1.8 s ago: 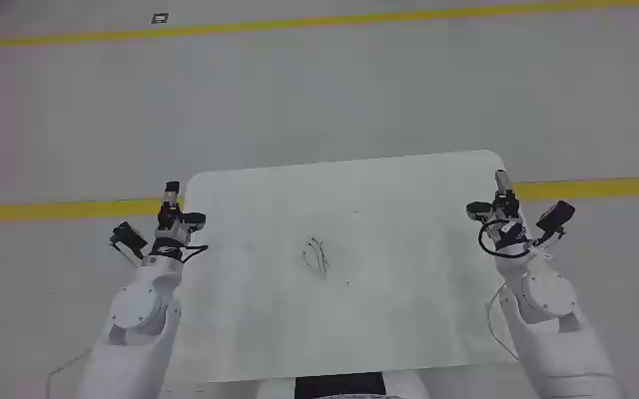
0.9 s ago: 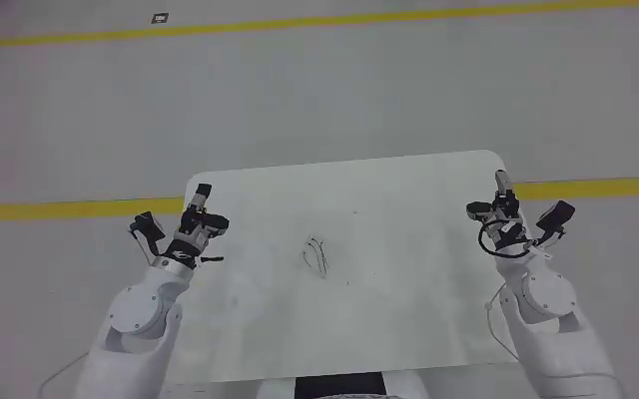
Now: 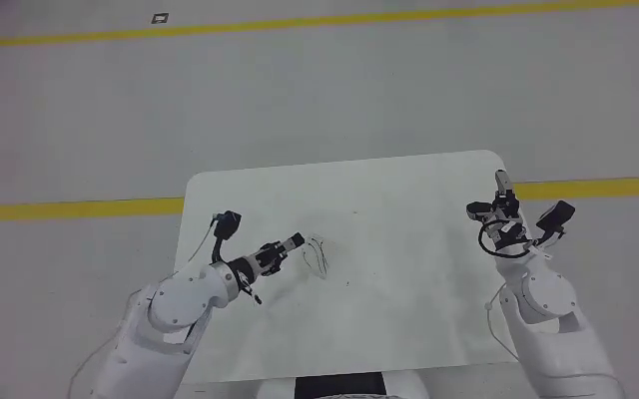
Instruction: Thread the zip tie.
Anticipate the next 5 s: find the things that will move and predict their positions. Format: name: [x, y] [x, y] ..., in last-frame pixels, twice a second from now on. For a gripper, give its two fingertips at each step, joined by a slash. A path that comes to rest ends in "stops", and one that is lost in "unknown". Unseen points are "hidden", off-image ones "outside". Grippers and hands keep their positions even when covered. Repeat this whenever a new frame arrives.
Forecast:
left gripper: [302, 236]/[284, 257] [312, 242]/[294, 257] [322, 247]/[304, 257] [324, 252]/[306, 258] [324, 256]/[307, 259] [332, 261]/[316, 261] [334, 261]/[318, 261] [338, 262]/[322, 261] [336, 260]/[319, 260] [335, 259]/[318, 260] [342, 261]/[324, 260]

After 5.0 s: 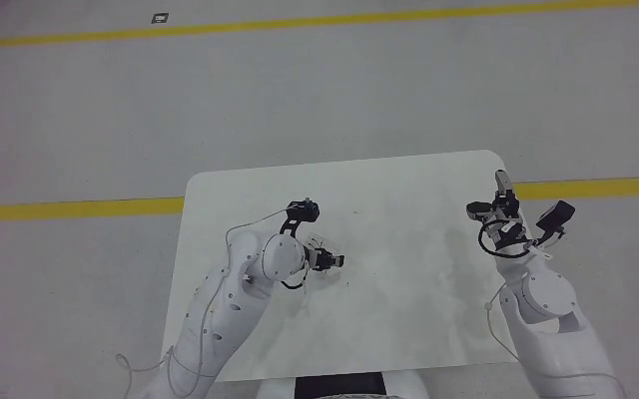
left gripper: [342, 261]/[324, 260] [332, 258]/[316, 260] [327, 258]/[311, 262] [324, 256]/[308, 263] [325, 252]/[309, 262] [327, 249]/[311, 260] [329, 249]/[313, 259] [327, 247]/[313, 257] [326, 249]/[313, 259] stops

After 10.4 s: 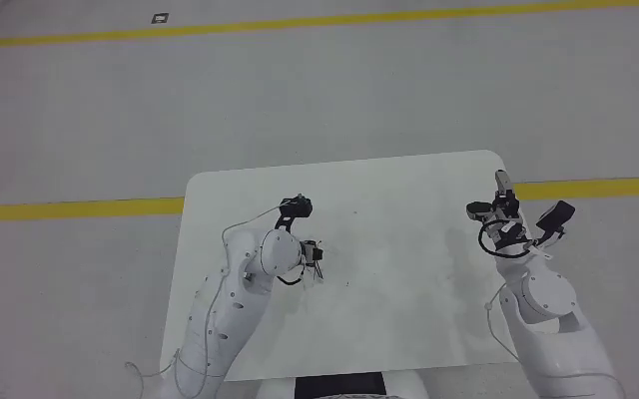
black zip tie: [316, 260] [318, 264] [321, 264] [321, 266] [316, 257] [306, 230] [296, 203] [287, 180] [269, 166] [257, 178] [270, 184]
left gripper: [321, 254]/[316, 258] [321, 257]/[316, 260] [323, 256]/[319, 260] [321, 258]/[319, 263] [317, 249]/[315, 254] [306, 222]/[304, 228] [294, 196]/[292, 202] [285, 174]/[283, 181] [266, 161]/[265, 167] [263, 175]/[261, 181] [278, 183]/[275, 187]

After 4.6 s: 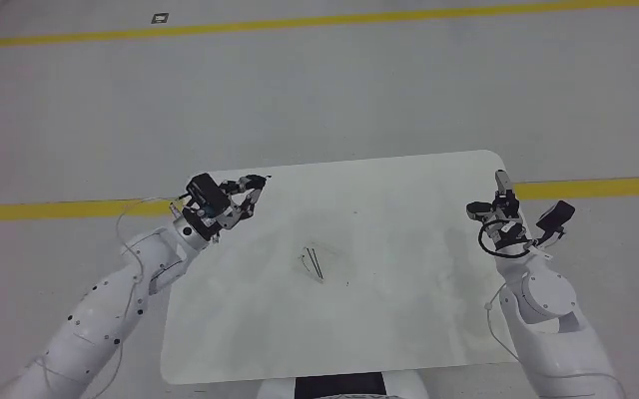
black zip tie: [256, 182] [273, 185] [291, 188] [291, 188] [295, 188] [316, 185] [321, 184] [325, 186] stops
left gripper: [264, 180]/[261, 185] [281, 184]/[279, 188] [299, 188]/[297, 192] [299, 188]/[297, 192] [303, 188]/[301, 192] [324, 185]/[321, 189] [329, 184]/[327, 188] [333, 188]/[331, 192] [336, 191]/[334, 195] stops
right gripper: [500, 172]/[468, 209] [500, 172]/[468, 209] [500, 172]/[468, 209] [500, 172]/[468, 209] [500, 172]/[468, 209] [500, 172]/[468, 209] [445, 168]/[428, 205] [410, 173]/[398, 213] [387, 180]/[375, 224] [375, 173]/[360, 219] [364, 171]/[349, 217]

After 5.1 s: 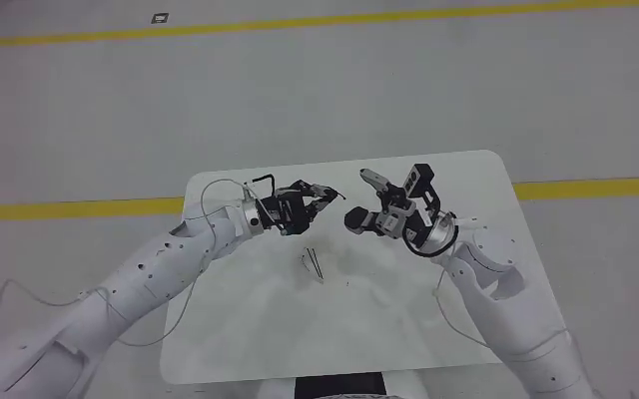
black zip tie: [329, 189] [329, 189] [329, 189] [329, 189] [329, 189] [333, 188] [340, 187] [349, 189] [353, 194] stops
left gripper: [336, 192]/[334, 195] [336, 192]/[334, 195] [336, 192]/[334, 195] [336, 192]/[334, 195] [336, 192]/[334, 195] [335, 187]/[336, 199] [332, 180]/[338, 206] [325, 173]/[336, 216] [316, 172]/[331, 226] stops
right gripper: [361, 172]/[347, 217] [349, 183]/[344, 206] [345, 190]/[343, 203] [344, 193]/[343, 202] [343, 195]/[342, 201] [346, 194]/[345, 201] [352, 193]/[351, 200] [360, 194]/[358, 201] [365, 199]/[363, 205] stops

